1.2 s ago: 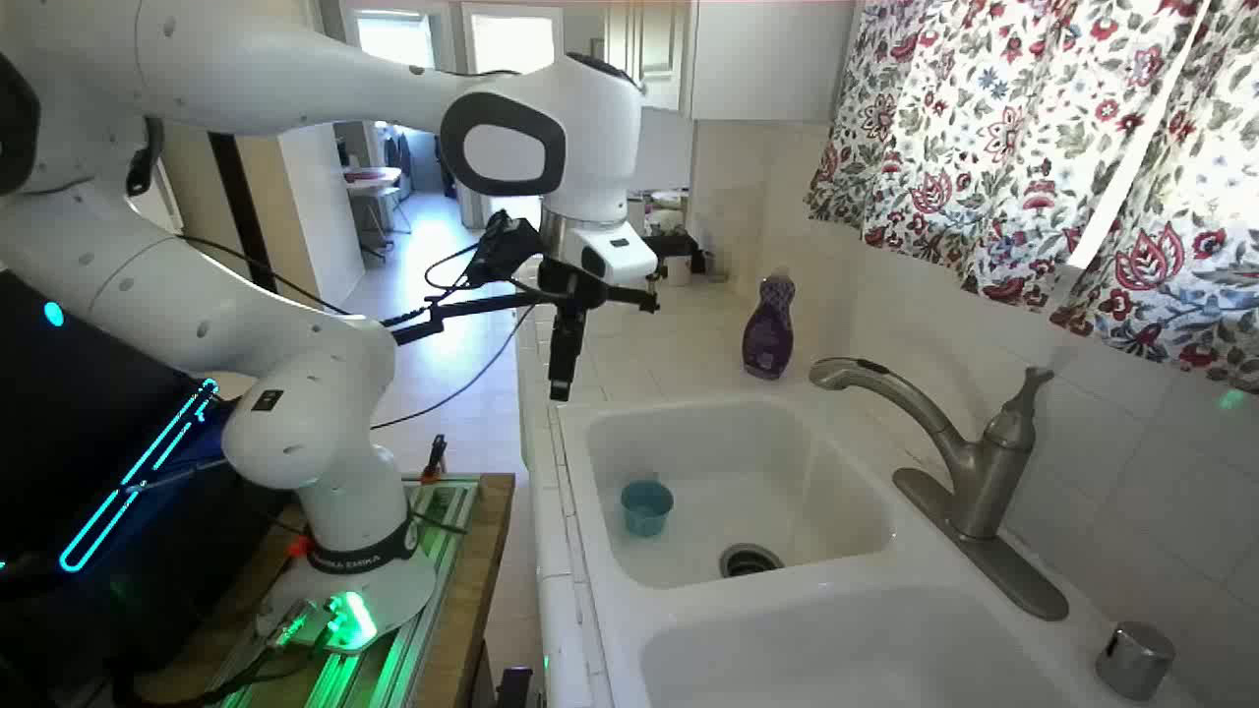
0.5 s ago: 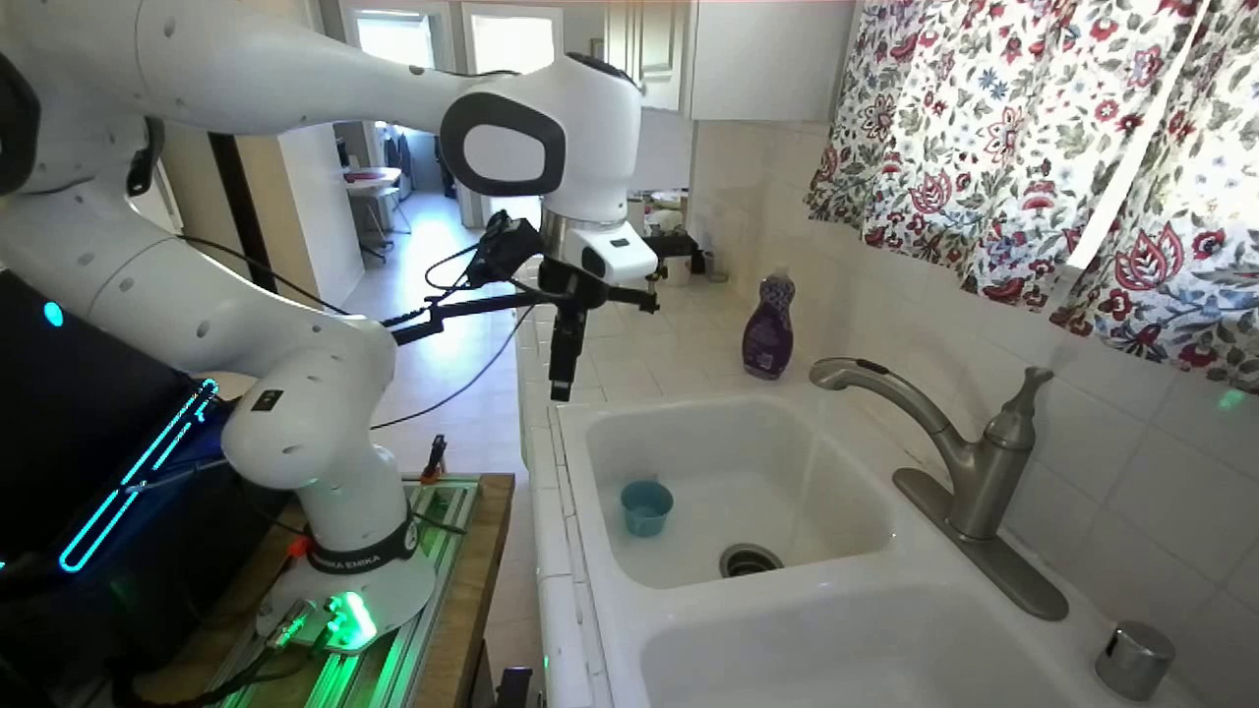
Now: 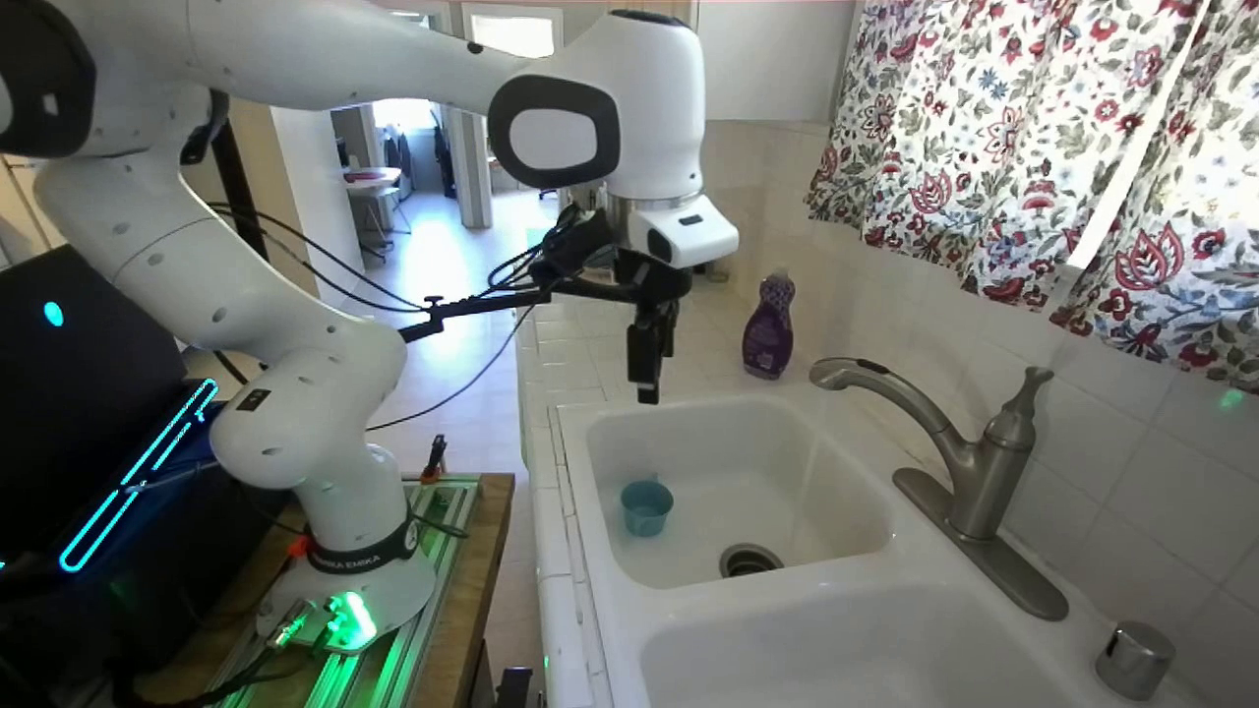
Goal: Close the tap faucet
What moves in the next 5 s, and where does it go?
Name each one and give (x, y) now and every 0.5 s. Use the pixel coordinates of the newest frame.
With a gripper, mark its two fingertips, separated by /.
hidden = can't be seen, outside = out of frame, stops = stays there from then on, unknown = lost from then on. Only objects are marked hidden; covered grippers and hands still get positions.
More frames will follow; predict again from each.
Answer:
gripper: (647, 402)/(663, 360) (787, 393)/(807, 348) (917, 386)/(937, 335) (929, 387)/(949, 335) (986, 401)/(997, 344) (1022, 400)/(1028, 354) (1033, 402)/(1039, 358) (1037, 390)/(1040, 372) (1037, 383)/(1040, 370) (1033, 381)/(1040, 370) (1022, 377)/(1031, 366)

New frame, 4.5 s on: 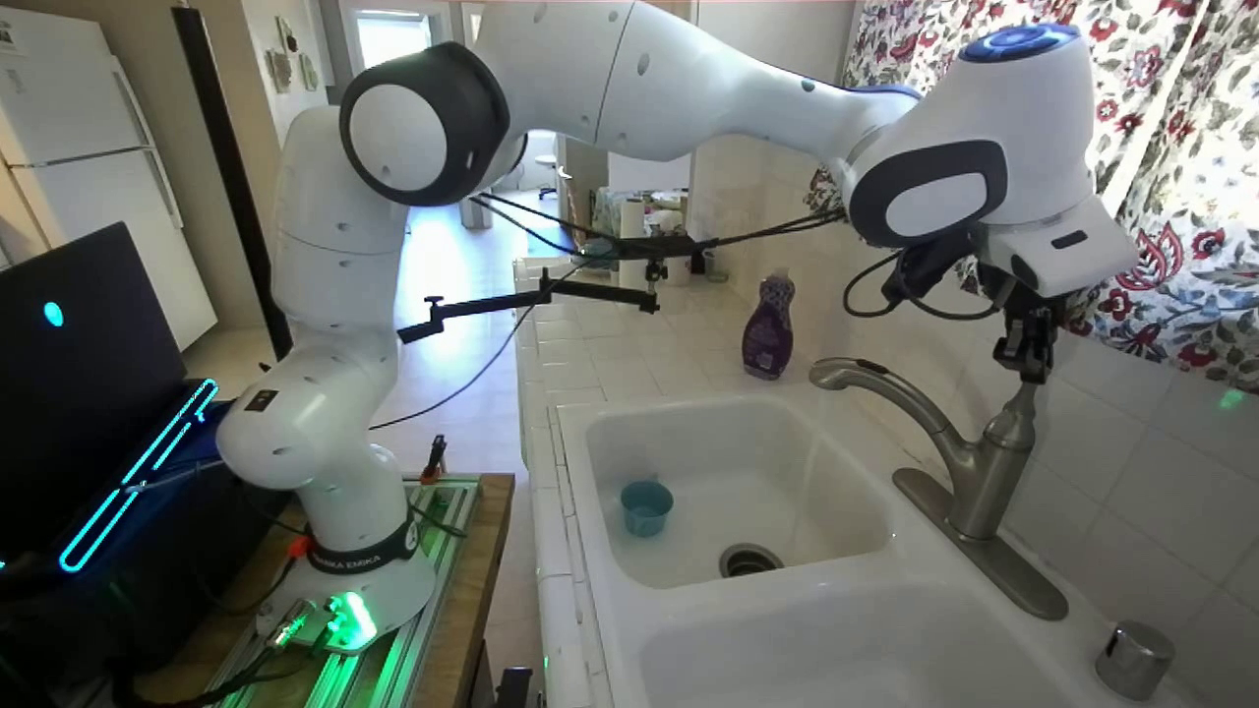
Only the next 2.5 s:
gripper: (1034, 382)/(1040, 370) (1023, 377)/(1032, 366) (1014, 373)/(1026, 363) (1003, 364)/(1017, 355) (952, 311)/(978, 291) (891, 280)/(920, 246)

